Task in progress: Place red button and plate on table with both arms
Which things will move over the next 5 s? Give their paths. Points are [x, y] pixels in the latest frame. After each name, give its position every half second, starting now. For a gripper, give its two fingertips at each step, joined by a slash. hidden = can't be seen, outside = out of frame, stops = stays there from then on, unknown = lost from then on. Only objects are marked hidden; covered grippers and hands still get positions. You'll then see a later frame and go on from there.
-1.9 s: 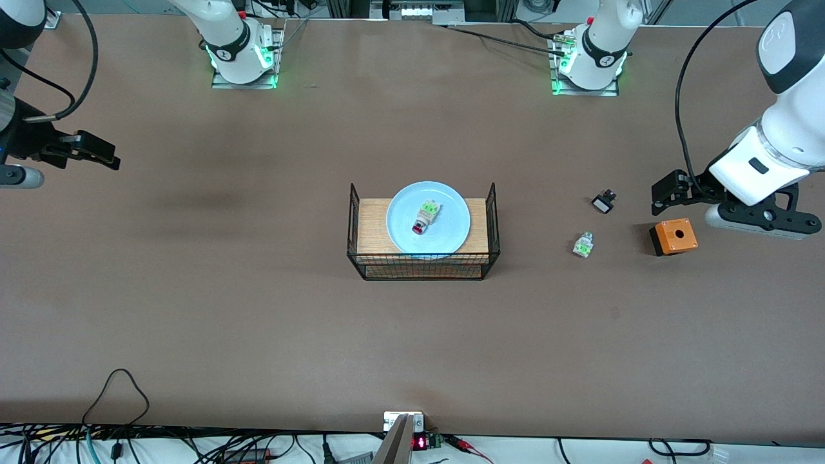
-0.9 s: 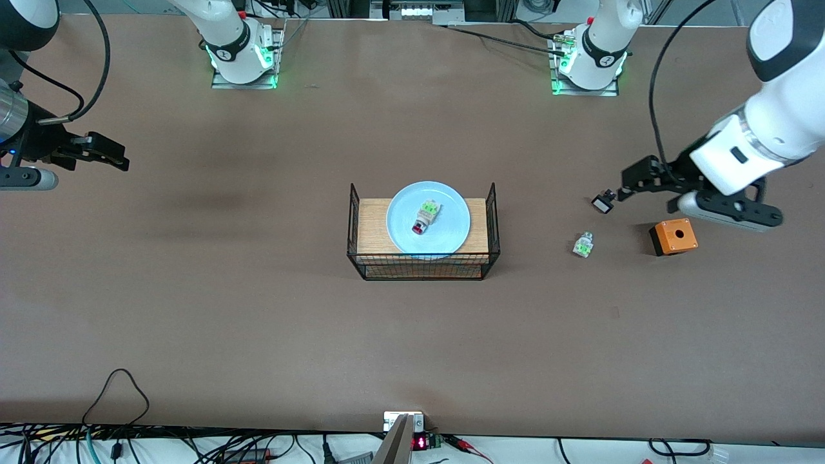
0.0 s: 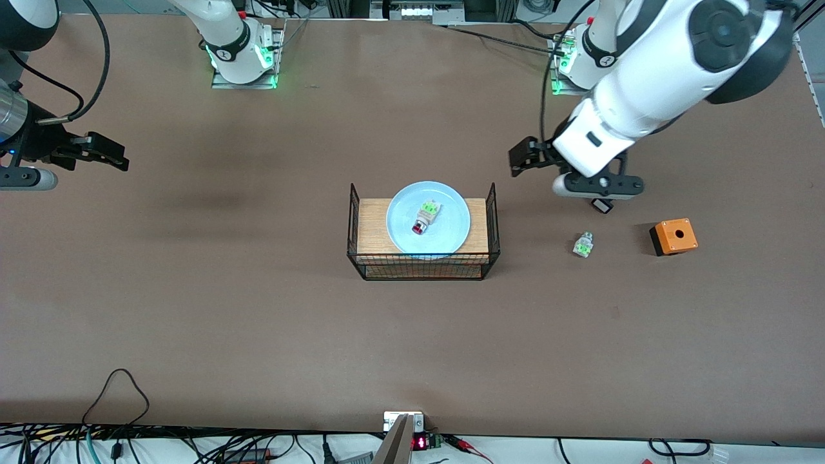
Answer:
red push button with white and green body: [425, 217] [425, 217] [425, 217] [425, 217] [425, 217] [425, 217] [425, 217] [425, 217] [425, 218] [467, 213] [509, 209]
robot's left gripper: [512, 172]/[557, 175] [461, 190]/[504, 192] [431, 190]/[473, 194] [439, 203]/[482, 207] [414, 202]/[453, 209] [404, 202]/[442, 210] [403, 209]/[441, 216] [410, 213]/[431, 217] [411, 212]/[428, 216] [429, 205]/[448, 208] [474, 196]/[496, 197]

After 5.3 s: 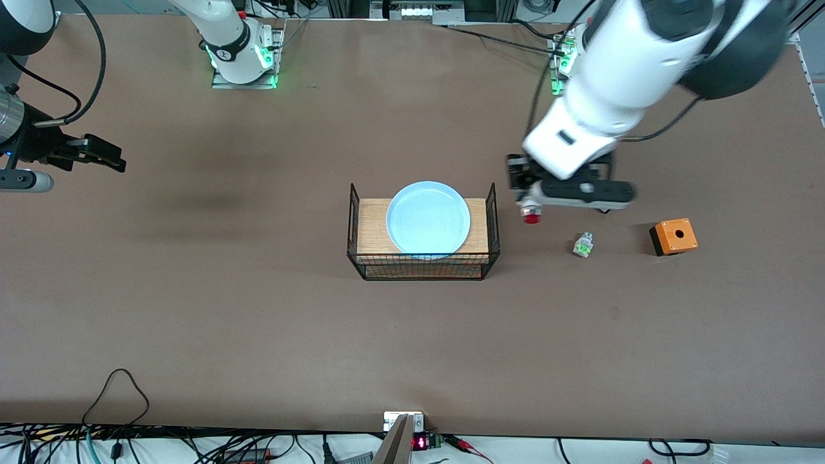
red push button with white and green body: [531, 206] [630, 217] [686, 238] [657, 267] [626, 281] [622, 291] [625, 301] stops
robot's left gripper: [519, 196]/[542, 197] [620, 203]/[643, 206] [678, 230]/[702, 235] [645, 256]/[665, 263] [617, 273]/[634, 279] [614, 284]/[629, 289] [619, 298]/[634, 304] [616, 297]/[635, 305] [609, 285]/[645, 301] [632, 250]/[679, 263] [673, 212]/[730, 220]
robot's right gripper: [73, 166]/[121, 167] [73, 166]/[121, 167] [73, 166]/[121, 167] [79, 170]/[126, 171] [82, 172]/[129, 173] [83, 172]/[130, 173] [84, 172]/[131, 174] [106, 170]/[150, 175] [203, 146]/[248, 157] [286, 144]/[329, 158] [357, 167]/[389, 191]

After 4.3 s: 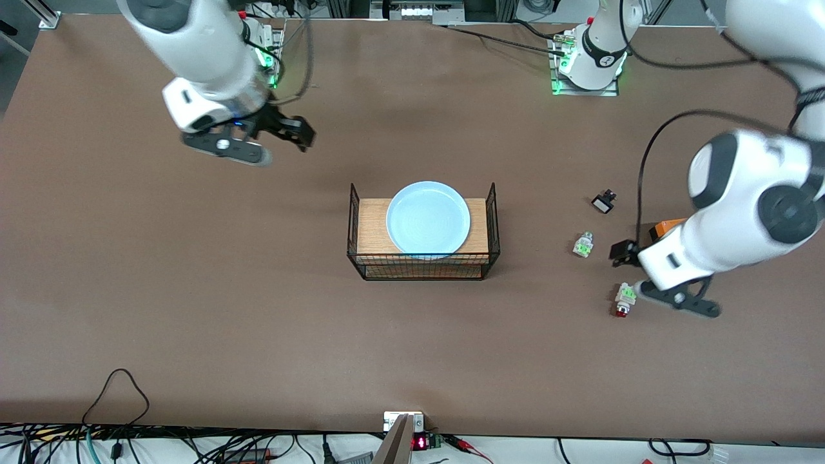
light blue plate: [428, 220] [428, 220] [428, 220] [428, 220] [428, 220] [435, 222] [439, 224] [431, 217] [384, 208] [298, 211] [224, 216]
robot's left gripper: [617, 262]/[660, 276] [660, 222]/[715, 234] [683, 210]/[743, 214] [665, 233]/[721, 239] [689, 205]/[746, 207] [729, 194]/[785, 189] [721, 196]/[776, 191] [708, 208]/[761, 205] [735, 207]/[786, 201] [721, 219]/[769, 214] [712, 232]/[760, 231]
robot's right gripper: [260, 136]/[304, 148] [339, 157]/[375, 177] [376, 175]/[400, 205] [390, 191]/[412, 219] [394, 194]/[412, 216] [399, 200]/[407, 210] [407, 200]/[408, 201] [405, 189]/[405, 190] [359, 176]/[360, 177] [246, 193]/[247, 194] [159, 206]/[160, 206]

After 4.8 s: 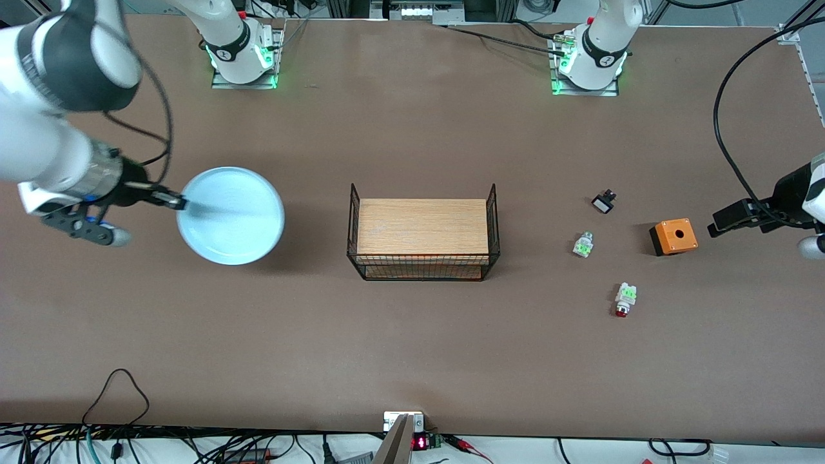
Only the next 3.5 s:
light blue plate: [231, 215] [211, 219] [207, 219] [214, 220] [215, 225] stops
robot's left gripper: [712, 232]/[759, 228] [716, 233]/[765, 232] [729, 233]/[781, 233] stops
robot's right gripper: [184, 203]/[186, 204] [148, 214]/[150, 214] [170, 216]/[171, 216] [167, 211]/[179, 212] [132, 204]/[168, 210] [91, 189]/[135, 195] [45, 182]/[93, 189] [52, 180]/[99, 185]

